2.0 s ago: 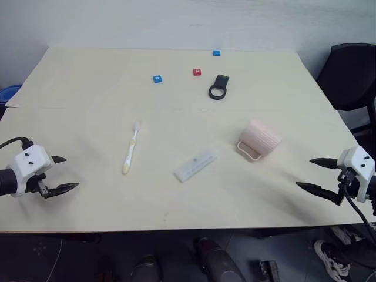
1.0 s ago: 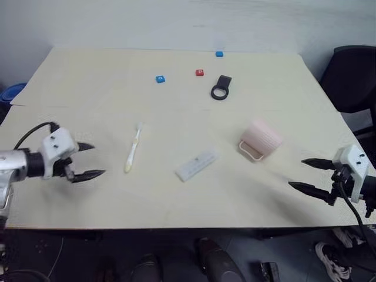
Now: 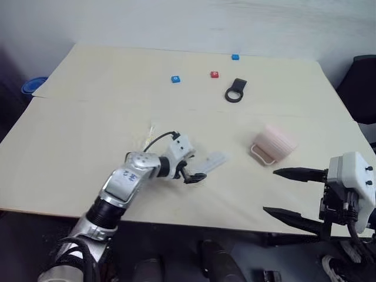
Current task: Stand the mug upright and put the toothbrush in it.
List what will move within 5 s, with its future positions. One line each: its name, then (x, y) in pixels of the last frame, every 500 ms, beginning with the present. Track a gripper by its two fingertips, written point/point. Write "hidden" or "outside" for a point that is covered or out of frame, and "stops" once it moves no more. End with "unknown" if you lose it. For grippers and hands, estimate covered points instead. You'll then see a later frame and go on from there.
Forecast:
translucent flat plastic case: (206, 166) (206, 165) (199, 161) (139, 121) (86, 143) (81, 146) hidden (79, 147) (80, 147) hidden hidden
pink mug: (273, 145) (273, 145) (275, 145) (272, 144) (275, 147) (273, 145) (272, 142) (278, 143) (285, 143) (290, 143) (281, 140)
left gripper: (194, 156)/(207, 176) (200, 159)/(212, 176) (194, 159)/(200, 169) (132, 123)/(143, 129) (80, 149)/(91, 149) (76, 155)/(88, 157) (163, 149)/(166, 178) (174, 149)/(175, 181) (173, 147)/(175, 179) (172, 142)/(173, 174) (176, 140)/(176, 173)
right gripper: (273, 172)/(263, 208) (271, 169)/(258, 204) (271, 164)/(257, 196) (251, 158)/(241, 187) (238, 147)/(230, 173) (241, 153)/(232, 174) (254, 153)/(243, 158) (252, 149)/(241, 155) (257, 147)/(247, 155) (267, 149)/(260, 158) (261, 145)/(254, 151)

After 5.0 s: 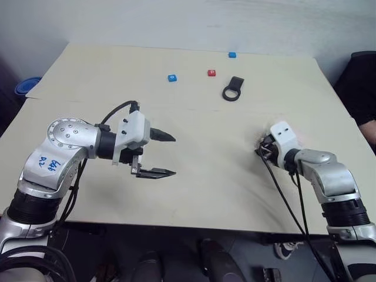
translucent flat plastic case: hidden hidden (66, 155) hidden hidden hidden (88, 142) (90, 142) (90, 142) (93, 139) (95, 139)
pink mug: (281, 140) (267, 134) (197, 125) (201, 134) (210, 140) (215, 141) (222, 142) (225, 142) (226, 142) (229, 141) (230, 141)
white and yellow toothbrush: (142, 145) (137, 147) (136, 147) (136, 147) (139, 147) (145, 144) (152, 142) (156, 143) (160, 135) (244, 93) (269, 84)
left gripper: (176, 140)/(176, 173) (167, 138)/(170, 169) (141, 132)/(152, 160) (155, 133)/(165, 162) (161, 131)/(171, 157) (155, 129)/(169, 150) (150, 125)/(169, 135) (157, 132)/(168, 137) (160, 123)/(167, 126) (244, 88)/(252, 92) (269, 81)/(276, 87)
right gripper: (261, 145)/(254, 151) (246, 135)/(240, 137) (179, 127)/(174, 130) (188, 140)/(180, 149) (211, 152)/(199, 173) (231, 151)/(222, 176) (250, 139)/(244, 173) (257, 131)/(245, 162) (269, 120)/(251, 146) (279, 123)/(256, 144) (293, 125)/(267, 143)

